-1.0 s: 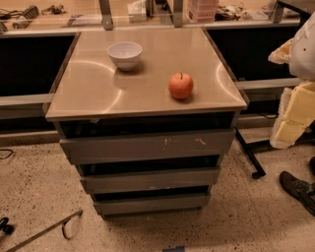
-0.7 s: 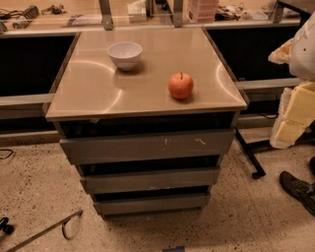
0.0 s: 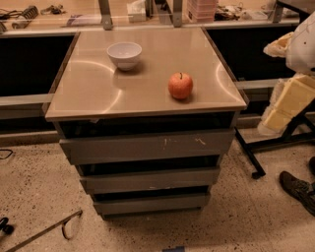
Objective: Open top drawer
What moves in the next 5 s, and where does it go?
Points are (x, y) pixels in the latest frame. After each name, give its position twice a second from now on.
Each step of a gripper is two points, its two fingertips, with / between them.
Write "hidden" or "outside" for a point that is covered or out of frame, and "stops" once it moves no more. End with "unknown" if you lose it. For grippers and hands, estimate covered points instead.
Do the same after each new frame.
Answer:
robot gripper: (265, 50)/(264, 132) (241, 35)/(231, 107) (217, 20)/(199, 81) (217, 26)/(199, 88) (220, 45)/(204, 110) (214, 78)/(202, 145) (207, 97)/(200, 163) (200, 108)/(198, 173) (193, 120)/(196, 183) (188, 122)/(191, 183) (184, 124)/(187, 182)

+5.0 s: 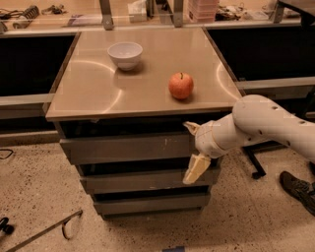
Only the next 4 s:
gray drawer: (148, 145) (148, 145) (148, 145) (148, 145) (148, 145) (148, 145) (148, 148) (148, 153) (149, 160)
robot gripper: (184, 124)/(187, 182) (179, 123)/(182, 179) (173, 122)/(177, 175) (170, 122)/(176, 175) (170, 123)/(176, 176) (171, 126)/(181, 179) (172, 132)/(186, 187) (174, 140)/(193, 195) (177, 149)/(203, 203)

